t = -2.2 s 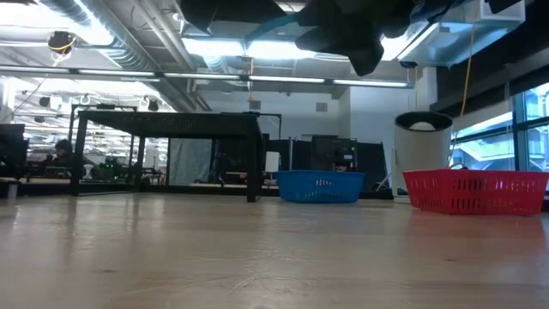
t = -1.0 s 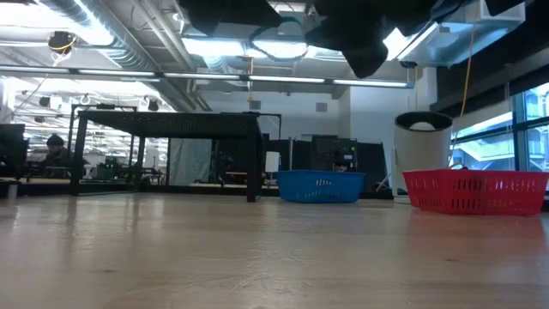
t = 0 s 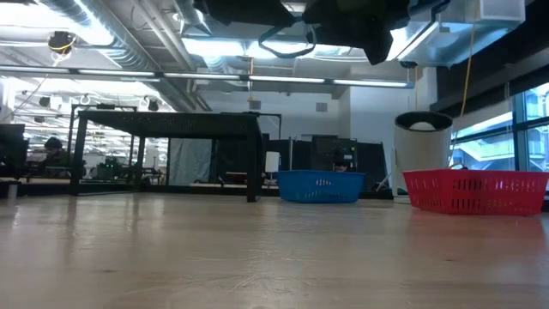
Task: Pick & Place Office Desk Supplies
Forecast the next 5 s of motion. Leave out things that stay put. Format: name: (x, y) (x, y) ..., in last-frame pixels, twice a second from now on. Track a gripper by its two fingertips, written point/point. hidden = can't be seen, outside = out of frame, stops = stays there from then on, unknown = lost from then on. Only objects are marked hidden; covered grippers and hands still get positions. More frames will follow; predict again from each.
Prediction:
teal looped cable: (287, 37) (295, 26) (305, 23) (348, 43) (424, 105) (462, 147) hidden hidden hidden hidden hidden
robot's left gripper: (291, 22)/(291, 22) (301, 5)/(301, 5) (305, 4)/(305, 4) (301, 6)/(307, 6) (297, 7)/(309, 7) (296, 9)/(309, 8) (296, 11)/(308, 11) (295, 12)/(307, 13) (289, 29)/(299, 31) (288, 41)/(297, 44) (279, 57)/(287, 62)
robot's right gripper: (306, 20)/(308, 39) (305, 19)/(308, 38) (307, 29)/(307, 30) (321, 45)/(321, 45) (414, 116)/(414, 116) (465, 161)/(465, 161) (465, 166)/(469, 163) (447, 142)/(452, 141) outside outside outside

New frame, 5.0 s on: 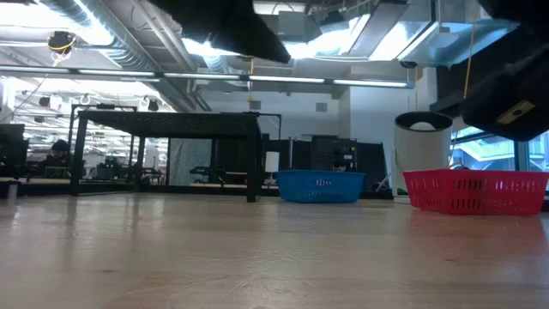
robot's left gripper: (281, 55)/(288, 59) (275, 63)/(281, 69) (275, 64)/(283, 68) (272, 58)/(280, 54) (272, 57)/(278, 55) (272, 57)/(277, 56) (272, 57)/(278, 56) (268, 1)/(277, 2) outside stops
robot's right gripper: outside outside outside/(535, 198) outside outside outside outside (460, 71)/(458, 71) outside (350, 40)/(351, 41) (367, 65)/(367, 65)

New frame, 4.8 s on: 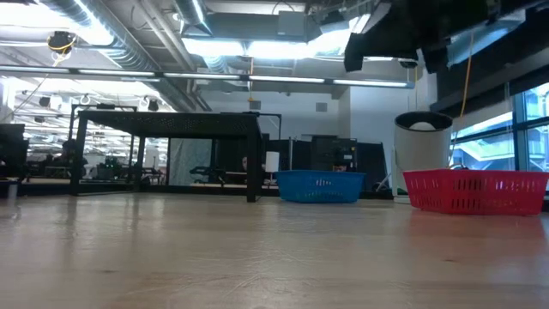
black rectangular eraser: (356, 52) (427, 92) (460, 125) (477, 152) (474, 164) hidden hidden hidden hidden hidden hidden
robot's left gripper: outside outside outside outside outside outside outside outside outside outside (116, 88)/(116, 88)
robot's right gripper: (352, 51)/(353, 52) (421, 92)/(421, 92) (475, 132)/(475, 132) (476, 150)/(478, 150) (468, 151)/(477, 147) (422, 94)/(431, 97) (406, 77)/(413, 80) (404, 93)/(411, 93) stops

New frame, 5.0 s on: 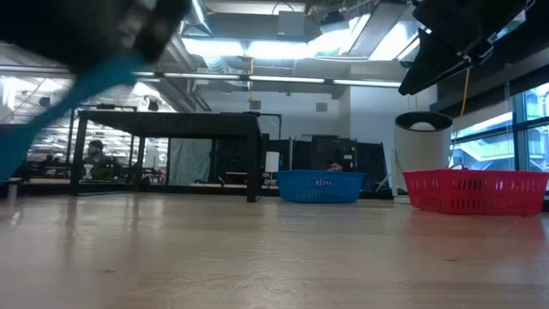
teal looped cable: (57, 113) hidden (302, 34) (305, 33) (309, 31) (312, 28) (318, 22) (355, 55) (400, 97) (445, 140) (461, 152)
robot's left gripper: (116, 88)/(116, 88) outside (314, 2)/(314, 2) (312, 33)/(312, 33) outside outside outside outside (303, 3)/outside (303, 21)/(320, 14) (303, 22)/(320, 16)
robot's right gripper: (401, 93)/(408, 93) (383, 76)/(392, 80) (346, 45)/(349, 56) (317, 21)/(321, 37) (312, 25)/(318, 42) (312, 28)/(318, 41) (315, 34)/(316, 35) (322, 37)/(322, 37) (374, 79)/(374, 79) (438, 131)/(438, 131) (466, 163)/(466, 163)

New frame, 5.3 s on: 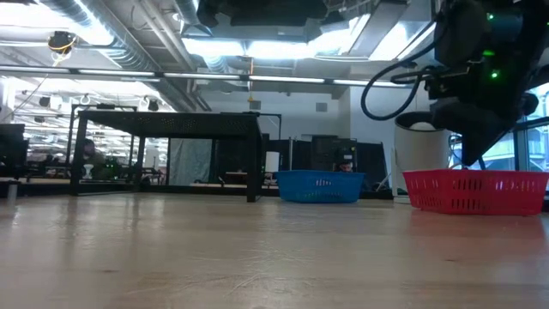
teal looped cable: (467, 155) (465, 172) hidden hidden hidden hidden hidden hidden hidden hidden hidden
robot's left gripper: (306, 21)/(323, 15) (319, 17)/(336, 7) (326, 24)/(343, 14) (337, 87)/(350, 83) (326, 96)/(336, 95) (321, 99)/(331, 100) (253, 31)/(260, 26) (206, 12)/(210, 5) (189, 9)/(194, 5) stops
robot's right gripper: (465, 165)/(466, 164) (465, 170)/(474, 164) (465, 140)/(471, 134) (437, 102)/(445, 100) (423, 70)/(433, 71) (420, 64)/(429, 65) (385, 95)/(399, 96) (327, 108)/(329, 108) (327, 170)/(322, 162) (321, 182)/(317, 176) (319, 190)/(317, 185)

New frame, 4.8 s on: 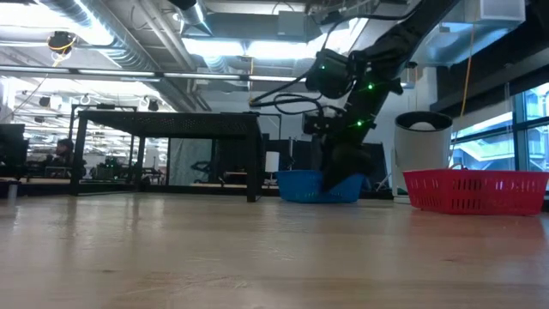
blue plastic basket: (320, 186) (332, 185) (289, 147) (260, 148) (264, 185) stops
robot's left gripper: (189, 10)/(194, 7) (189, 10)/(193, 7) (189, 10)/(193, 7) (186, 12)/(192, 8) (185, 13)/(190, 8) (181, 12)/(186, 7) (177, 10)/(181, 5) (175, 4)/outside stops
robot's right gripper: (320, 191)/(317, 183) (320, 189)/(320, 189) (319, 163)/(318, 163) (250, 154)/(249, 154) (249, 160)/(243, 156) (322, 117)/(315, 111) (407, 116)/(399, 109) (434, 144)/(443, 143) (408, 151)/(421, 153) (401, 163)/(415, 162) (407, 186)/(418, 183)

